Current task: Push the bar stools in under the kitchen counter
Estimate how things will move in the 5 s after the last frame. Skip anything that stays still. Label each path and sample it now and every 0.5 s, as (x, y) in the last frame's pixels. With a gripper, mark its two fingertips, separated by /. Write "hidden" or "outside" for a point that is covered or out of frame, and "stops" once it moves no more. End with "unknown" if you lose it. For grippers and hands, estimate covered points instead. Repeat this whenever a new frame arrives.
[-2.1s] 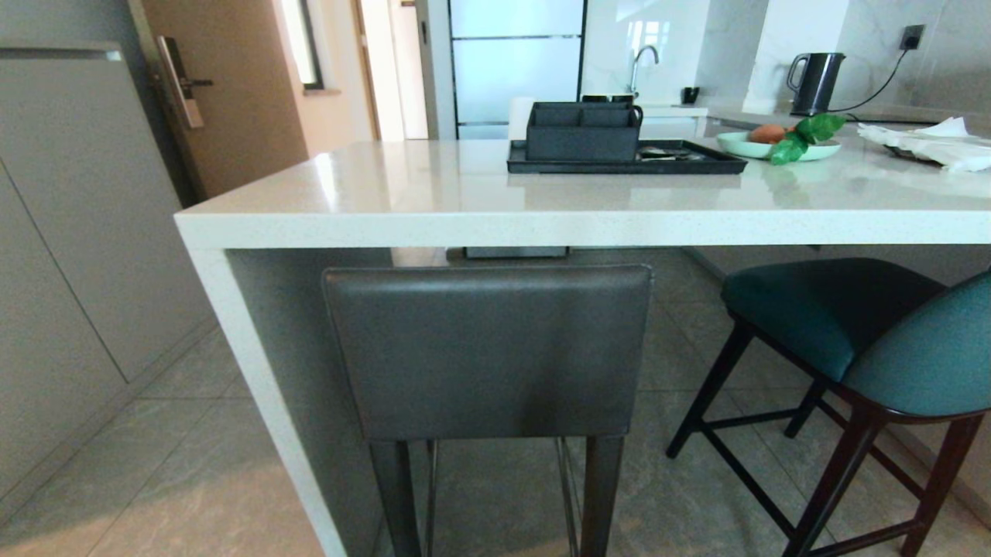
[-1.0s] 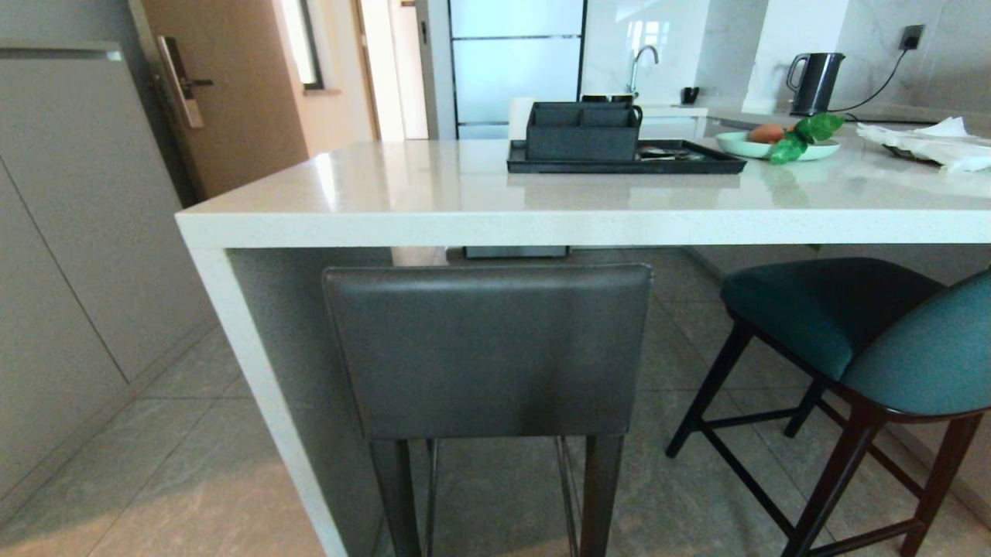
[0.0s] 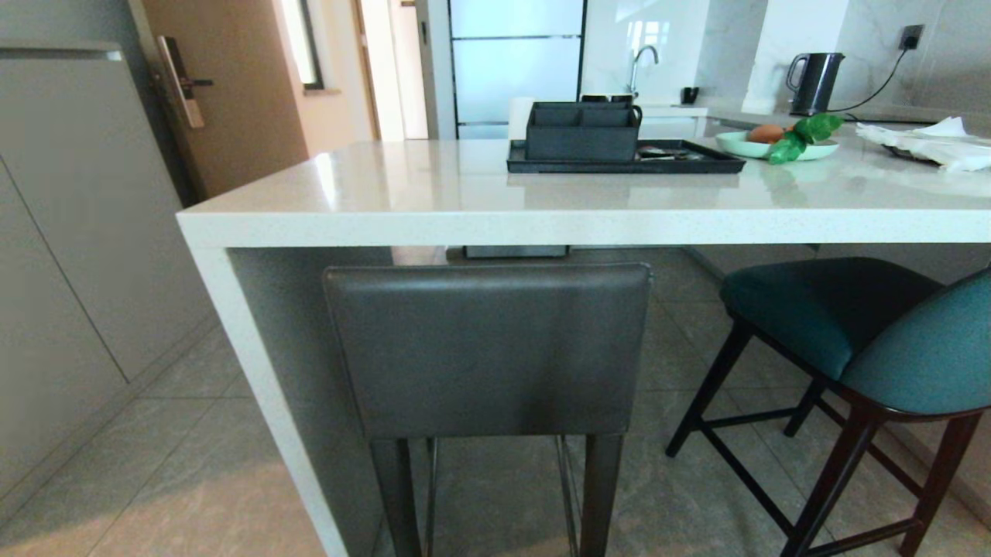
dark gray leather bar stool: (488, 402) (488, 406) (488, 419) (489, 432) stops
robot's left gripper: outside outside outside outside outside outside (174, 423)/(177, 424) (299, 402)/(301, 403) (336, 388)/(338, 388) (333, 377)/(334, 377) (360, 364)/(362, 365)
robot's right gripper: outside outside outside outside outside outside (962, 430)/(966, 430) (820, 478)/(822, 476) (758, 430)/(760, 430) (707, 410)/(709, 409) (682, 400)/(683, 399)

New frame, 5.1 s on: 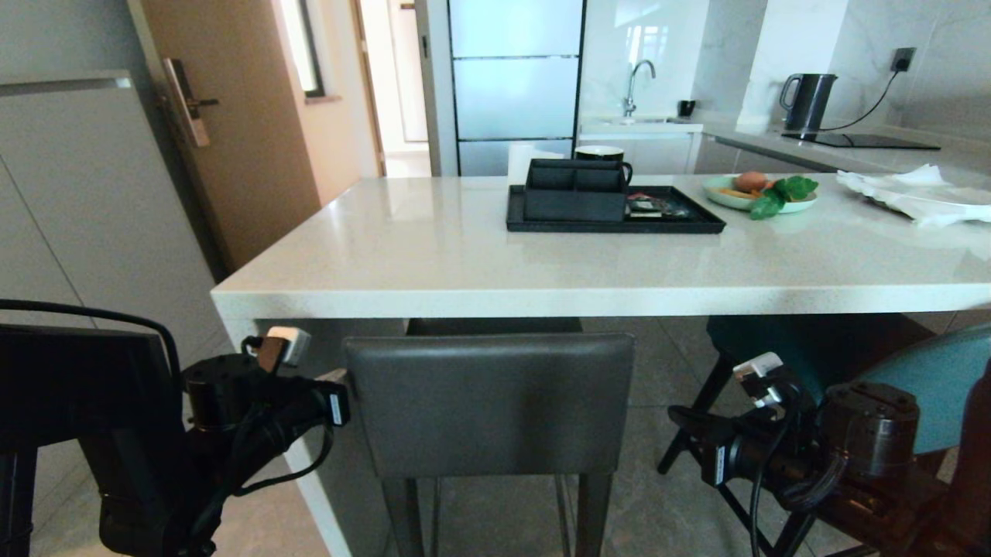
robot's left gripper: (360, 357)/(361, 357) (355, 351)/(357, 352) (359, 356)/(361, 356) (366, 348)/(367, 348) (378, 355)/(380, 355) (379, 368)/(381, 368) (390, 374)/(391, 374) stops
robot's right gripper: (677, 393)/(678, 392) (659, 374)/(661, 374) (640, 360)/(641, 359) (617, 353)/(618, 353) (610, 357)/(612, 356) (609, 360)/(611, 359) stops

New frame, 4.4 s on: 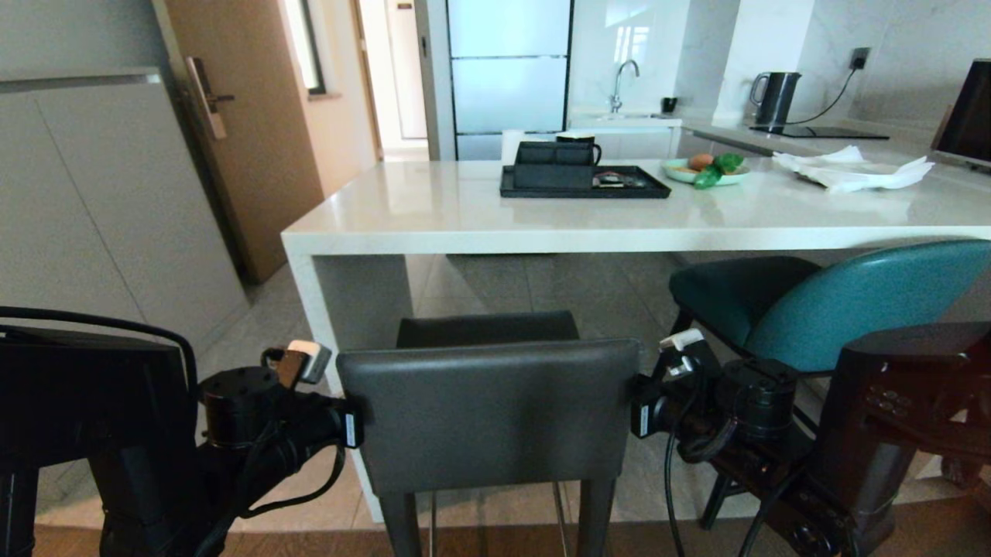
robot's left gripper: (394, 374)/(396, 375) (394, 375)/(396, 375) (396, 376)/(398, 376) (397, 374)/(399, 374) (397, 369)/(399, 370) (392, 374)/(393, 374) (370, 368)/(372, 368) (331, 368)/(333, 369) (260, 317)/(262, 317) (156, 301)/(158, 301) (72, 370)/(74, 371)
robot's right gripper: (608, 363)/(609, 362) (608, 364)/(609, 363) (607, 365)/(609, 364) (609, 367)/(610, 366) (605, 373)/(607, 373) (602, 375)/(604, 374) (633, 361)/(635, 361) (689, 352)/(691, 351) (779, 316)/(782, 316) (915, 305)/(918, 304) outside

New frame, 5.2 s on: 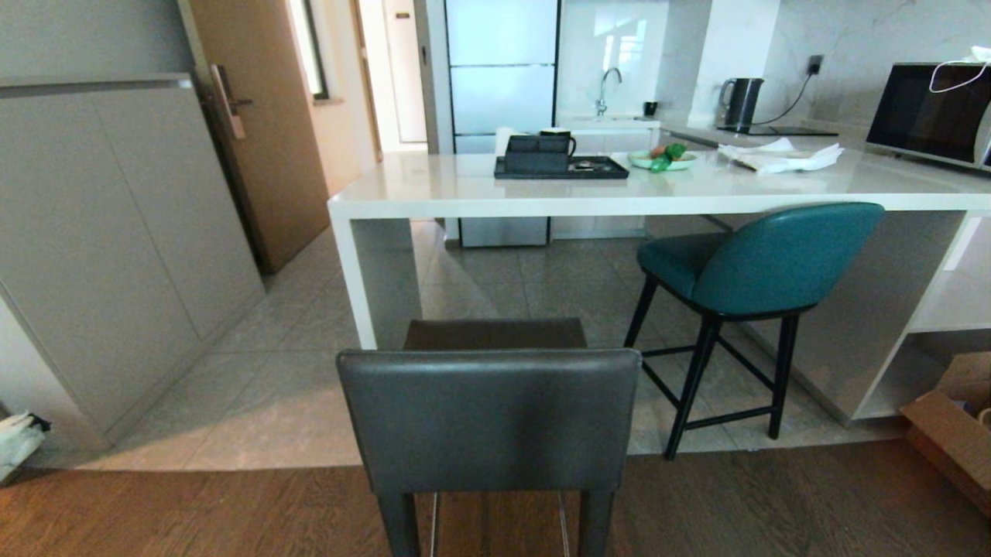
robot's left gripper: (38, 398)/(41, 400) outside outside outside outside outside outside outside outside stops

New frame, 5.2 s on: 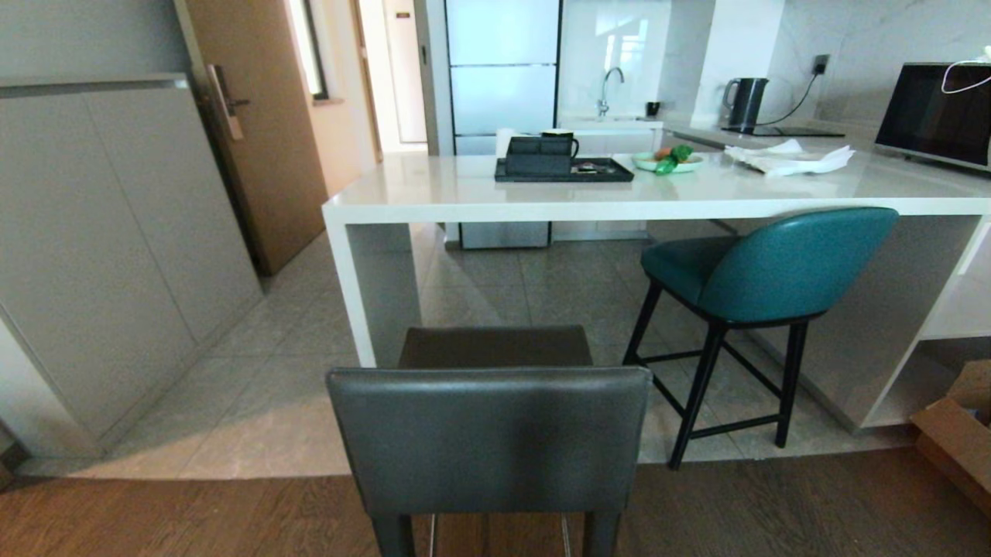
dark gray leather bar stool: (489, 444) (489, 444) (433, 444) (373, 444) (313, 444) (264, 444) (228, 444) (195, 444) (168, 445) (159, 450) (147, 469)

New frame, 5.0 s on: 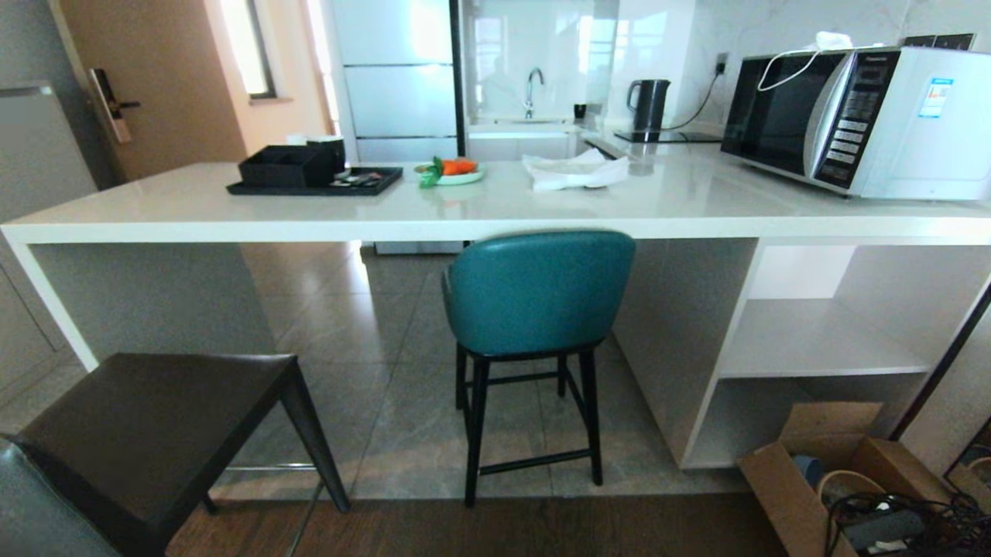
dark gray leather bar stool: (147, 469) (137, 494) (121, 518) (106, 537) stops
robot's left gripper: outside outside outside outside outside outside (148, 398)/(151, 398) (305, 401)/(307, 401) (366, 420)/(368, 420) (366, 429)/(369, 429) (367, 431)/(369, 431)
robot's right gripper: outside outside outside outside outside outside (949, 424)/(952, 423) (803, 409)/(805, 409) (754, 407)/(756, 407) (754, 420)/(756, 420) (758, 420)/(760, 420)

